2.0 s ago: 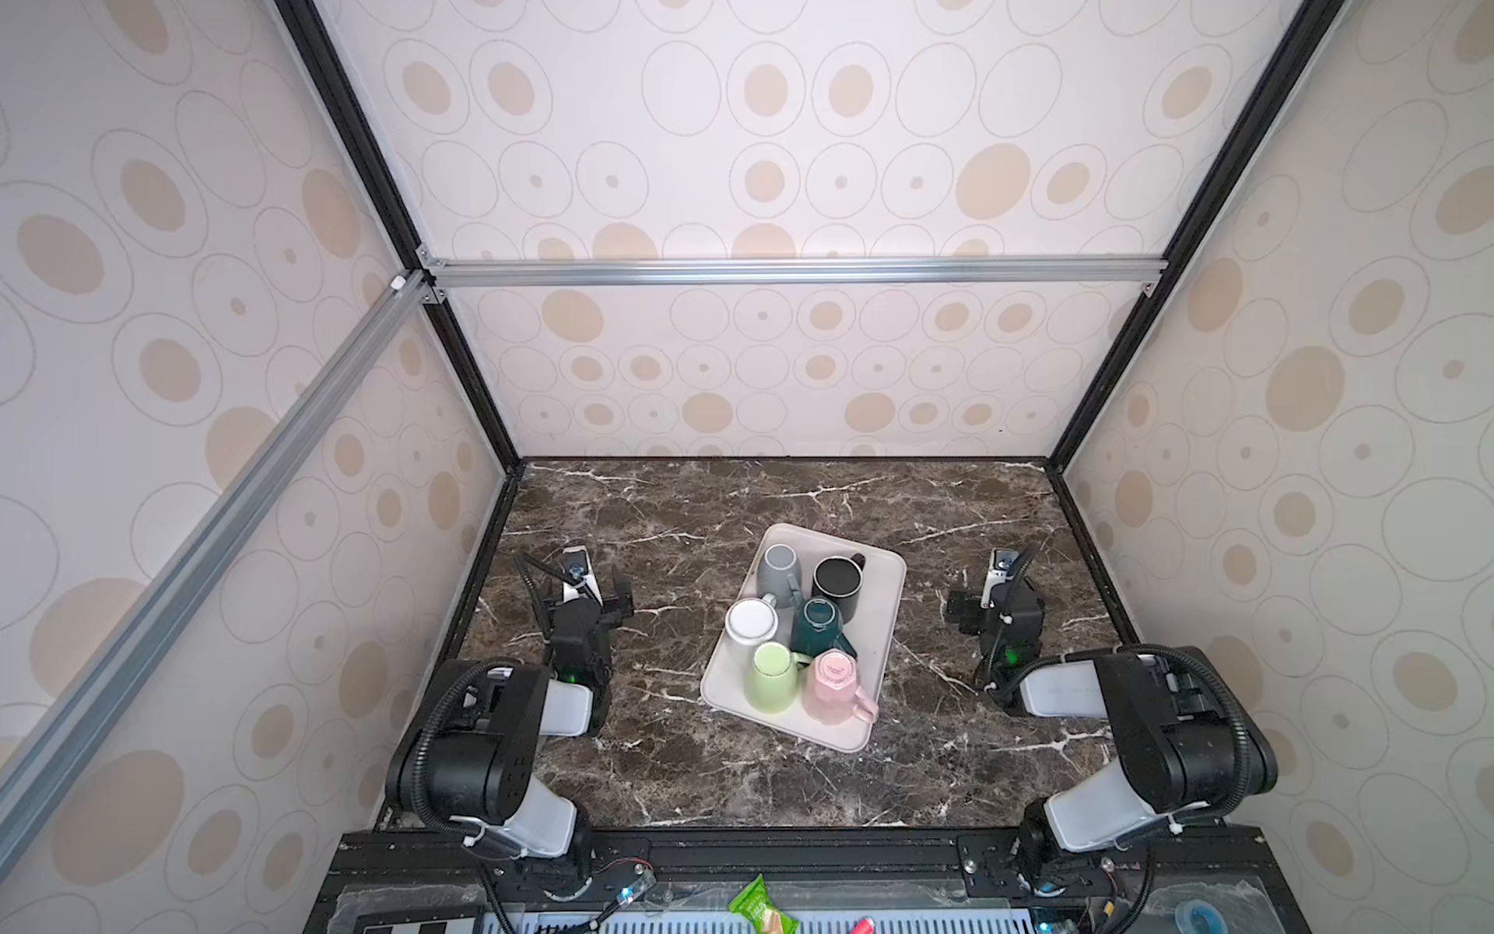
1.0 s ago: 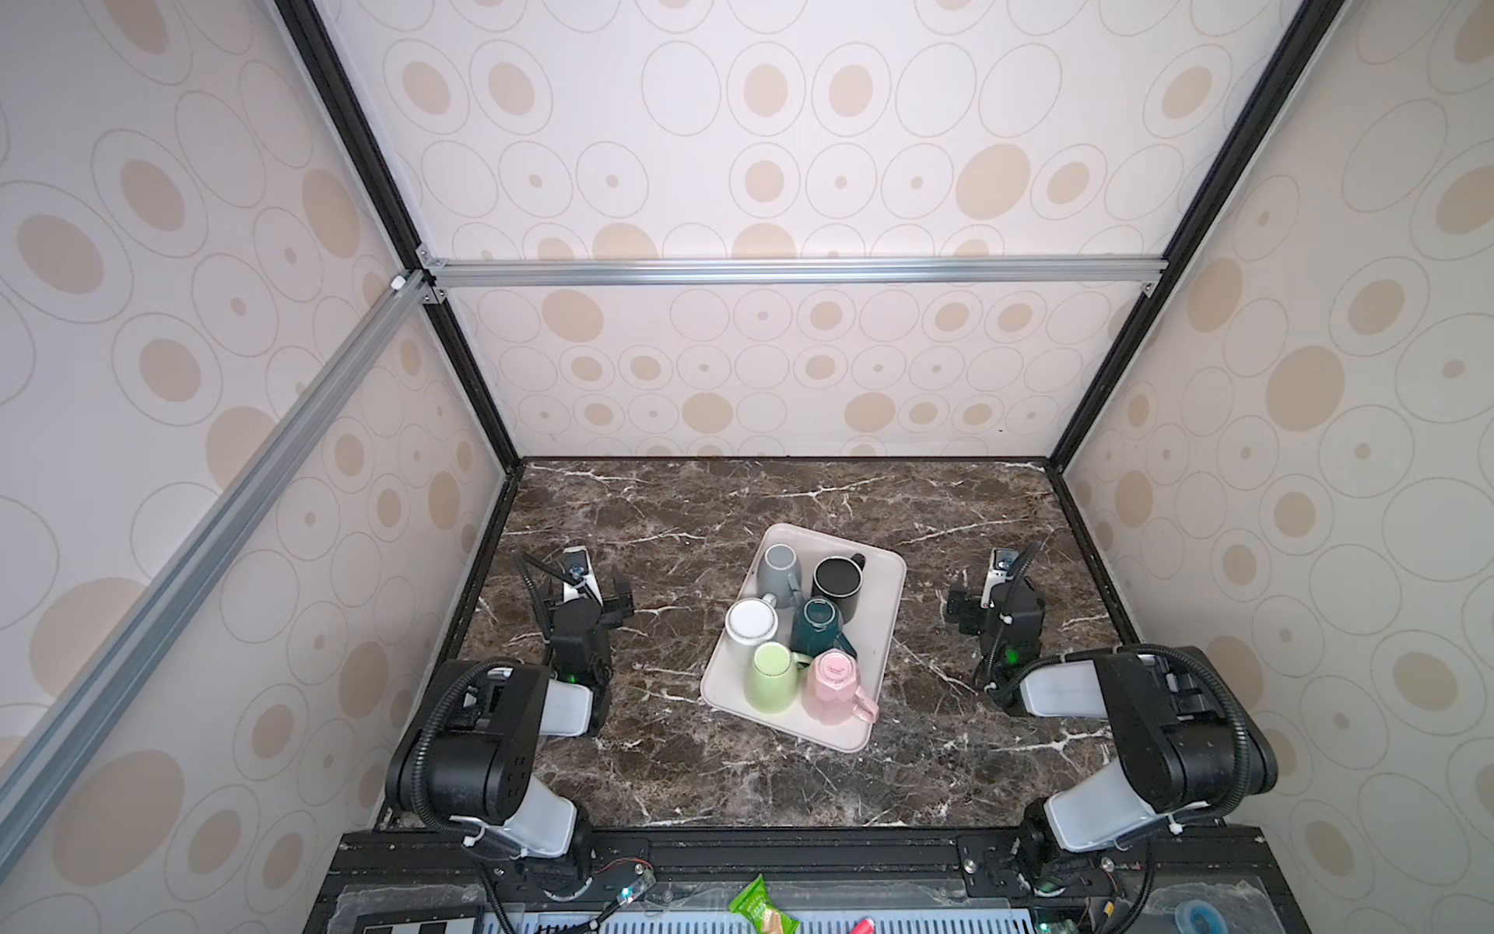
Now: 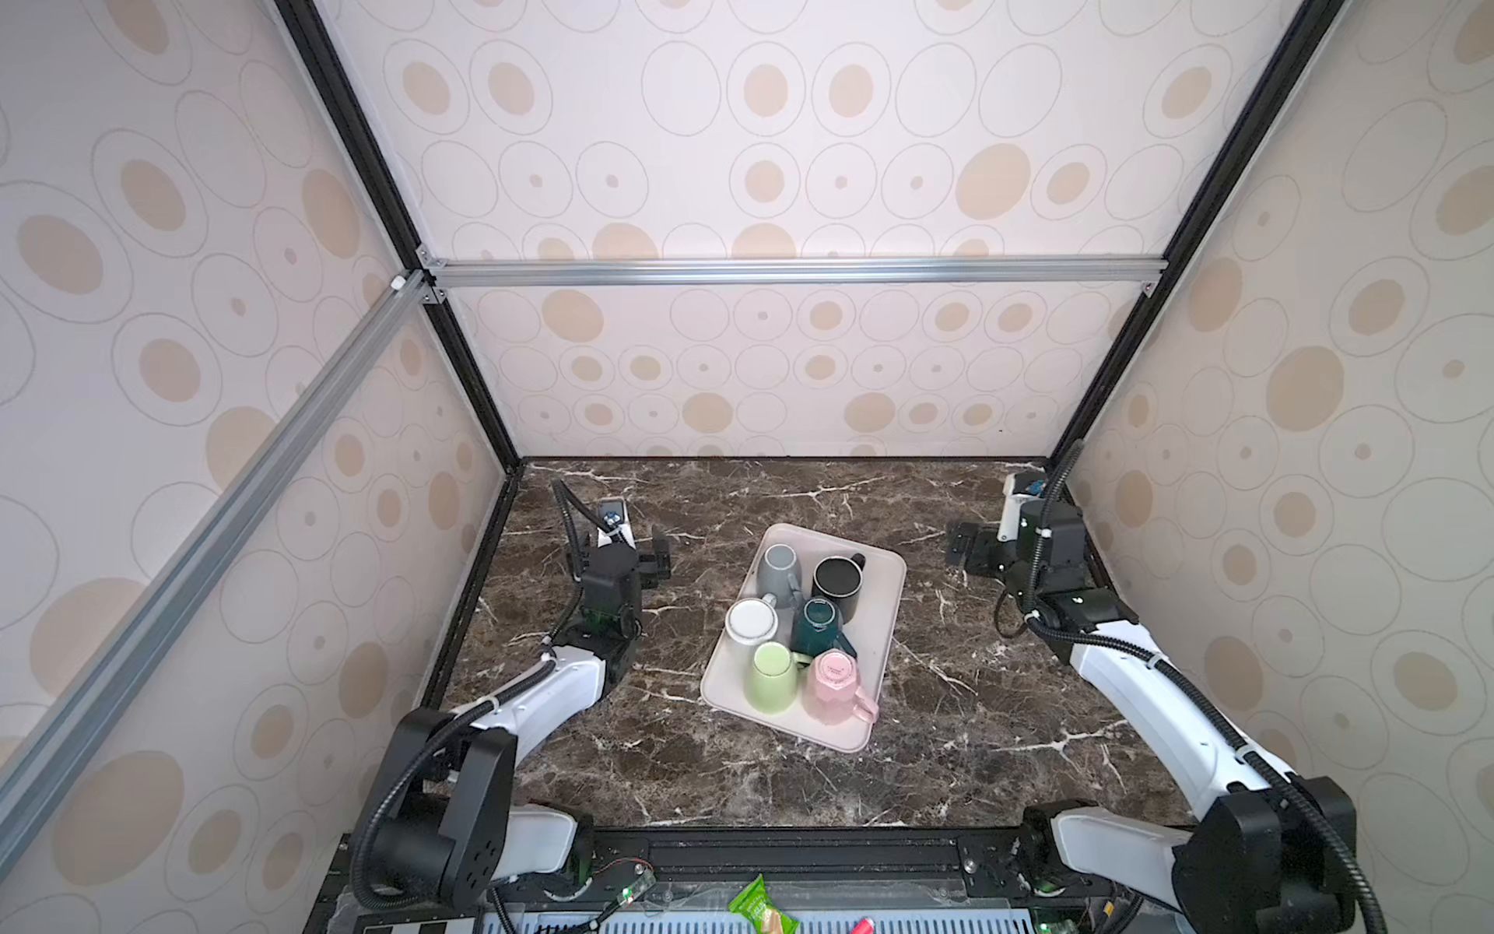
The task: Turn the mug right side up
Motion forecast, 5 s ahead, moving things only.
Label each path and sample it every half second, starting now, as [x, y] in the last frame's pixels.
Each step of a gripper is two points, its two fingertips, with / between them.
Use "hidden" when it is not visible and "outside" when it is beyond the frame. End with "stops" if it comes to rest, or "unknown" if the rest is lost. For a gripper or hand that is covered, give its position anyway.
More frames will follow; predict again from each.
pink mug: [833, 686] [833, 686] [833, 686] [833, 686] [832, 685] [829, 682] [831, 678] [833, 677] [835, 671] [836, 664] [838, 656]
robot's left gripper: [587, 535]/[650, 528] [606, 551]/[667, 539] [617, 567]/[676, 557] [626, 572]/[683, 559] [631, 574]/[687, 560] [637, 576]/[692, 562] [638, 580]/[692, 566] [638, 586]/[692, 572] [638, 594]/[692, 579] [647, 576]/[699, 564] [647, 595]/[699, 583]
robot's right gripper: [951, 524]/[1009, 533] [881, 627]/[931, 613] [876, 674]/[907, 661] [853, 699]/[879, 685] [855, 702]/[875, 690] [850, 702]/[862, 693] [854, 697]/[860, 693] [855, 697]/[861, 692] [863, 702]/[869, 699] [858, 695]/[864, 692] [852, 685]/[858, 684]

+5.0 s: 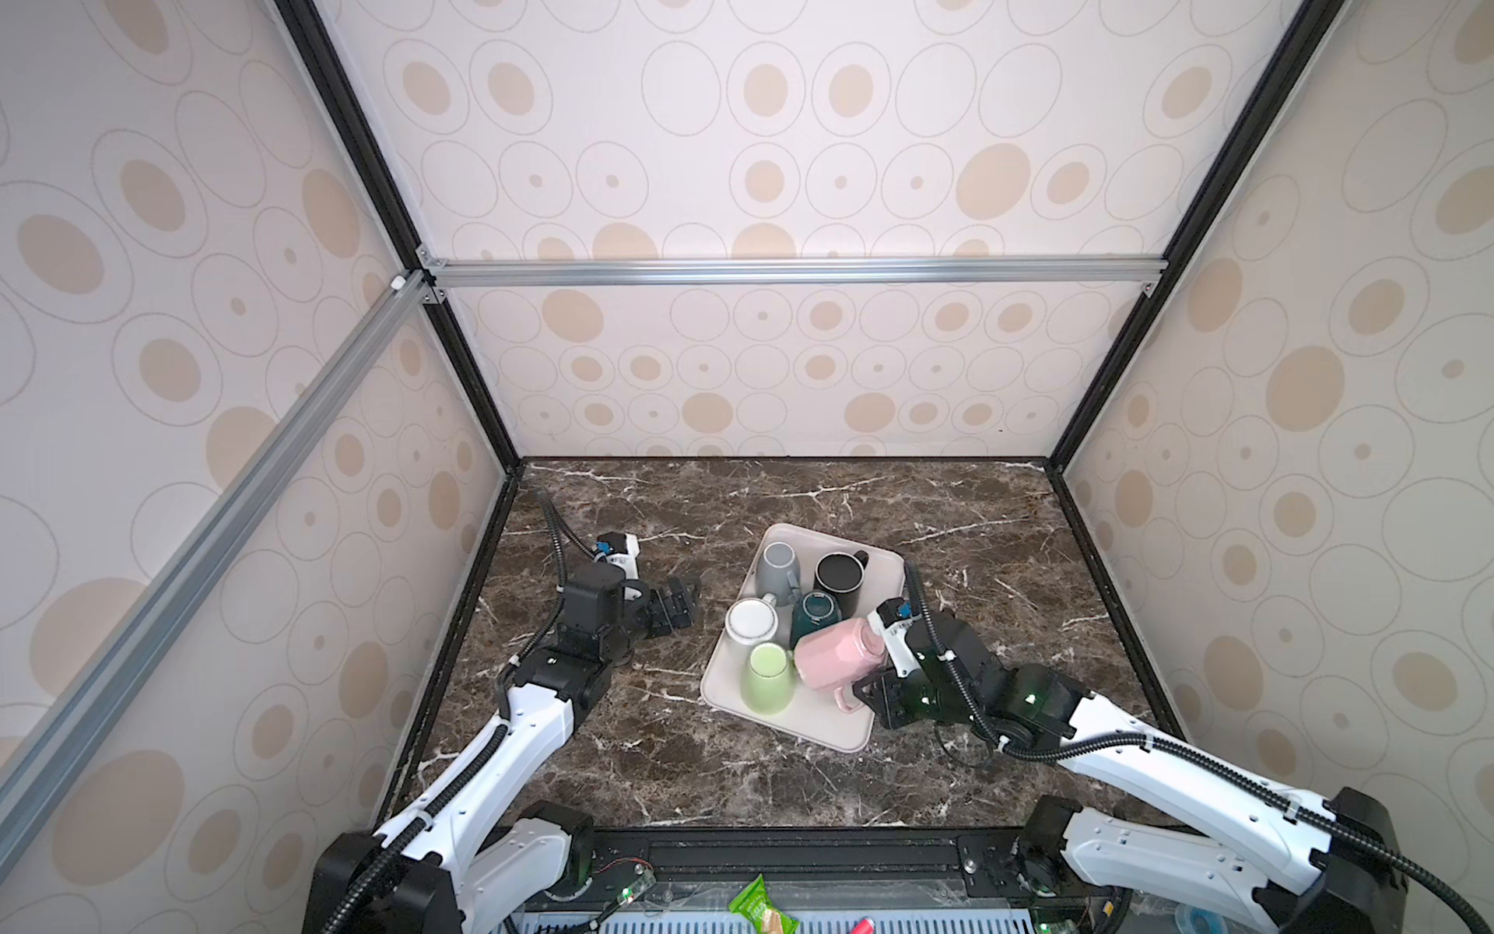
pink mug: [838, 656] [829, 630] [824, 579] [815, 558] [807, 534] [801, 532] [801, 525] [801, 530] [796, 530] [796, 535] [782, 544]
robot's left gripper: [647, 595]/[699, 583] [657, 591]/[707, 580] [673, 581]/[717, 574] [700, 570]/[735, 571] [737, 577]/[759, 581] [769, 573]/[783, 578] [774, 568]/[788, 572] [782, 567]/[791, 569] [786, 571]/[792, 571] [785, 574]/[789, 575] [767, 578]/[773, 578]
robot's right gripper: [852, 685]/[858, 684] [838, 661]/[844, 660] [830, 612]/[835, 612] [819, 588]/[823, 589] [811, 569]/[814, 569] [806, 568]/[808, 569] [806, 562]/[808, 562] [805, 568]/[808, 568] [801, 570]/[803, 570] stops

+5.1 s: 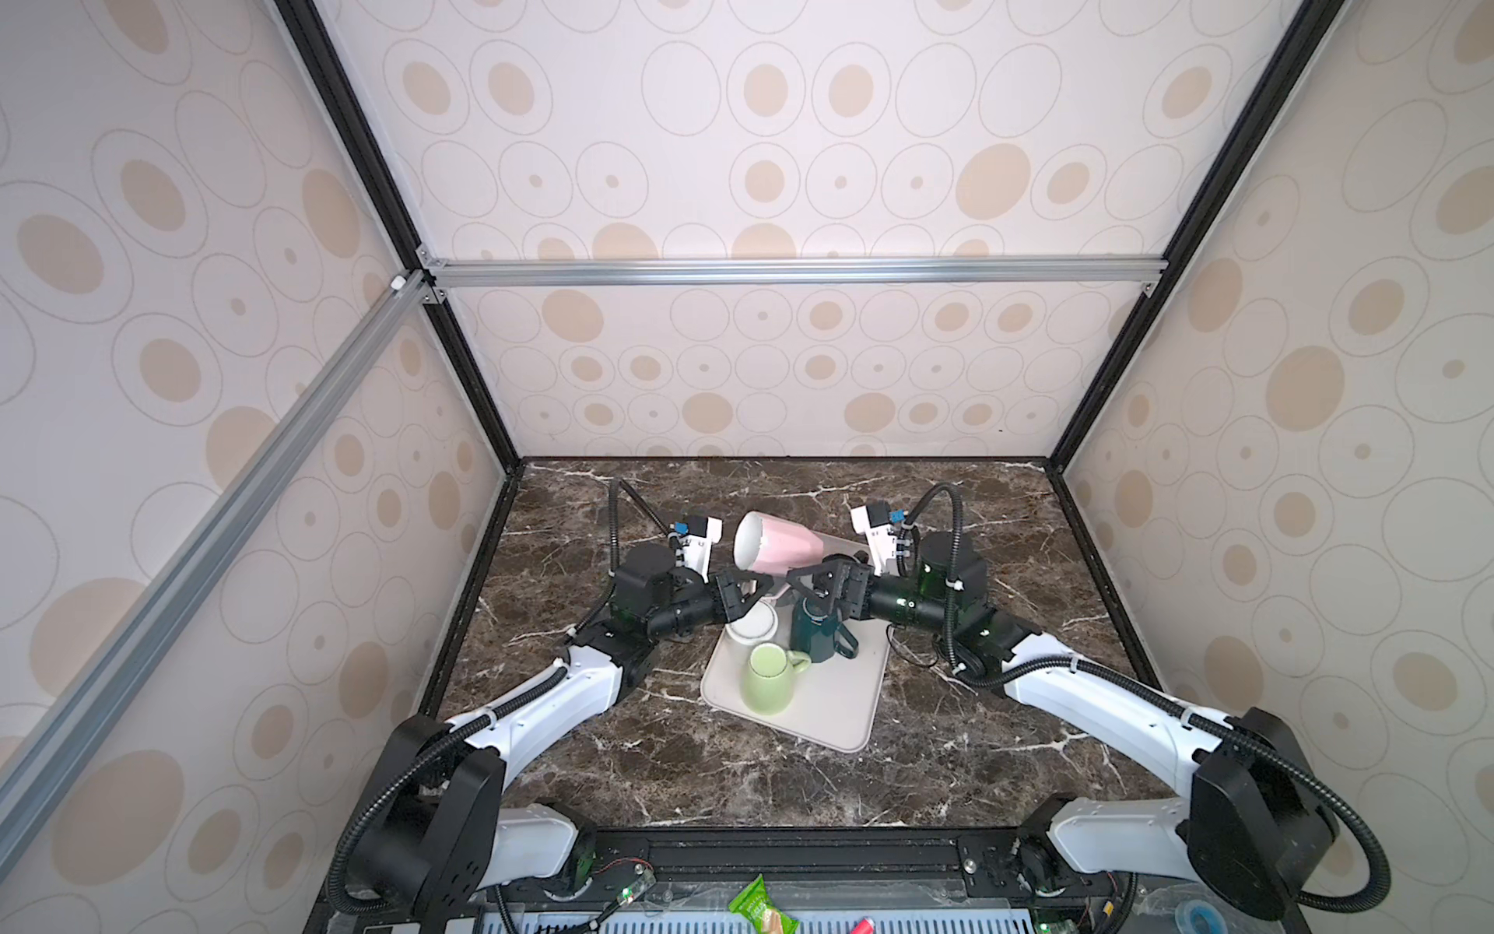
pink mug: [780, 546] [777, 539] [733, 520] [671, 516] hidden hidden hidden [649, 553] stops
robot's left gripper: [766, 582]/[772, 581] [764, 569]/[771, 568] [728, 545]/[736, 542] [663, 541]/[673, 539] [643, 579]/[653, 576] [644, 584]/[654, 582] [619, 588]/[675, 575] [617, 613]/[672, 594] [642, 619]/[695, 606] [668, 624]/[720, 620] [675, 627]/[726, 631]
robot's right gripper: [793, 578]/[814, 577] [818, 578]/[858, 573] [862, 591]/[915, 585] [874, 602]/[930, 595] [869, 609]/[926, 602] [864, 614]/[920, 609] [865, 621]/[921, 616] [855, 641]/[905, 632] [851, 649]/[892, 637] [837, 656]/[869, 642] [835, 656]/[860, 641]

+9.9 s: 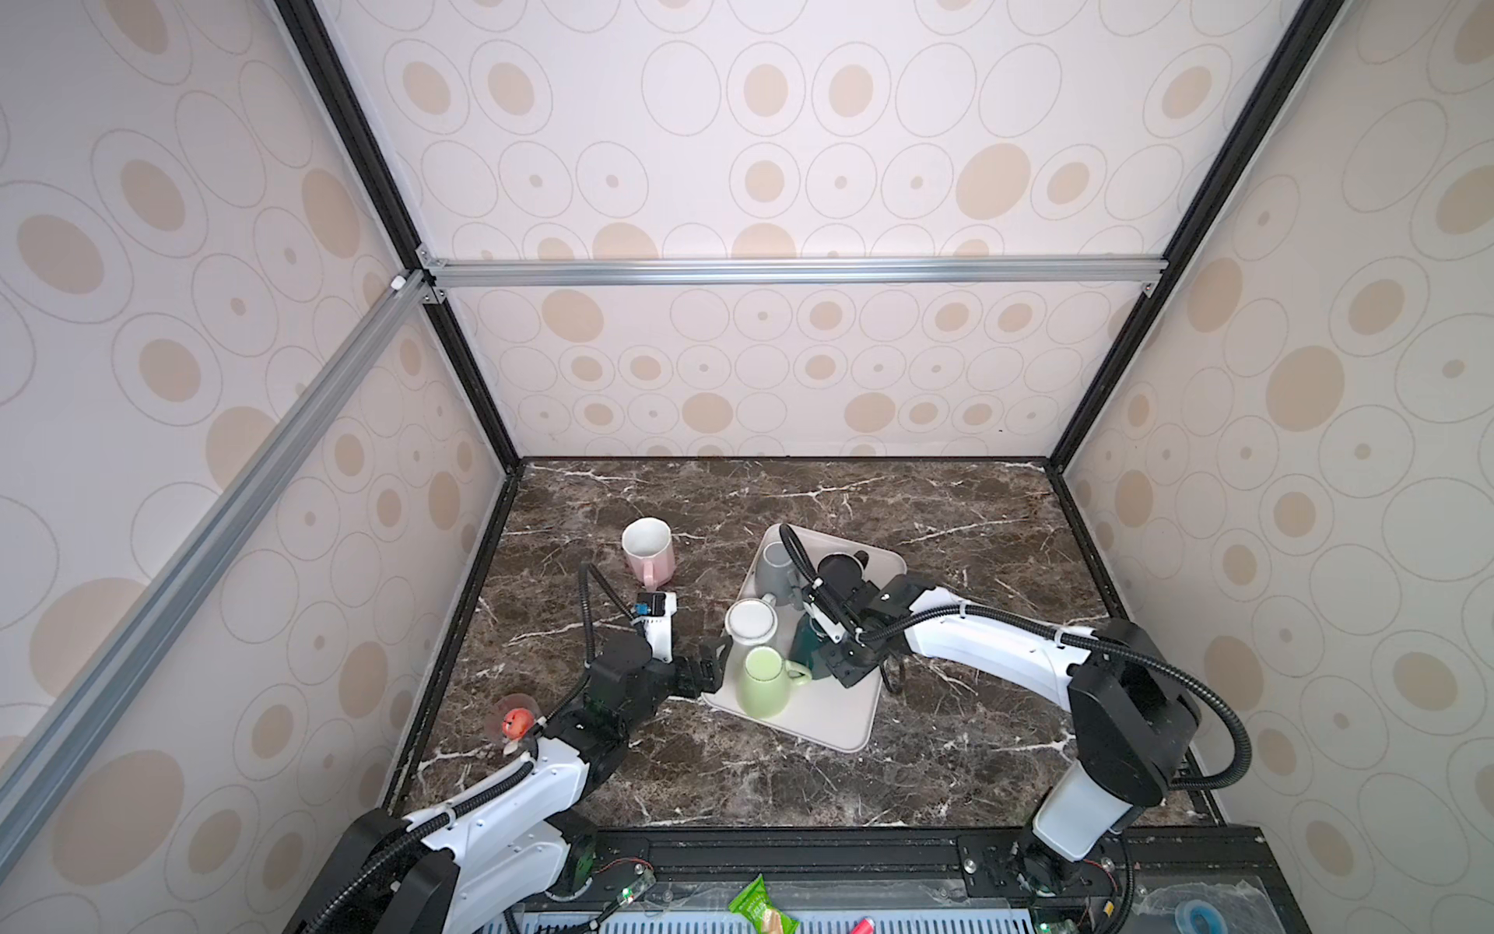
dark teal mug: [819, 642] [822, 635] [828, 627] [823, 610] [815, 601] [807, 591] [798, 581] [796, 579] [787, 577] stops
robot's left gripper: [679, 634]/[730, 640] [679, 634]/[730, 640] [692, 641]/[739, 644] [717, 625]/[762, 630] [731, 619]/[775, 624] [738, 614]/[781, 619] [741, 617]/[782, 619] [760, 608]/[793, 614] [770, 608]/[792, 614] stops
robot's right gripper: [839, 661]/[845, 656] [845, 656]/[851, 652] [849, 652]/[856, 650] [839, 638]/[845, 636] [824, 607]/[831, 605] [813, 609]/[819, 608] [810, 616]/[815, 614] [806, 616]/[811, 614] [794, 613]/[798, 612] stops

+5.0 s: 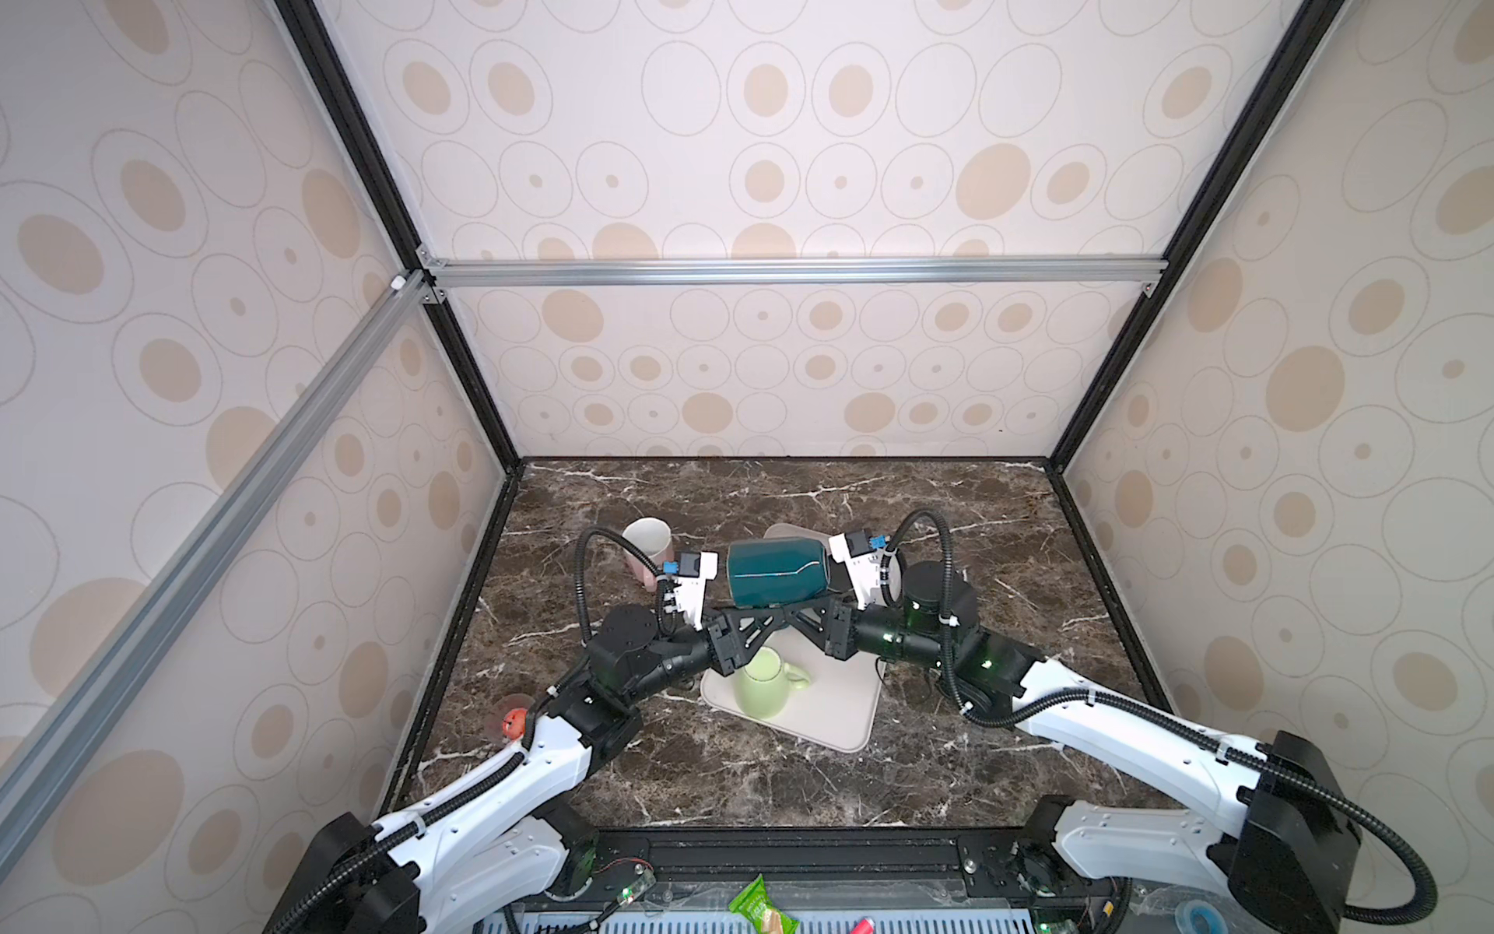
dark teal mug: [777, 574] [773, 573] [770, 572] [769, 573] [764, 576] [757, 582] [738, 576] [691, 552] [656, 539] hidden hidden
robot's left gripper: [772, 612]/[784, 616] [768, 614]/[773, 615] [765, 613]/[770, 615] [761, 616]/[767, 617] [753, 618]/[760, 619] [747, 621]/[755, 621] [733, 622]/[742, 622] [683, 585]/[694, 585] [618, 587]/[629, 585] [583, 598]/[595, 596] [571, 605]/[581, 602]
robot's right gripper: [784, 610]/[787, 608] [779, 605]/[782, 604] [776, 605]/[779, 604] [774, 606]/[778, 606] [772, 610]/[785, 607] [773, 608]/[796, 603] [803, 604]/[837, 596] [839, 630]/[882, 618] [874, 659]/[920, 645] [899, 678]/[947, 664] [904, 689]/[952, 677]

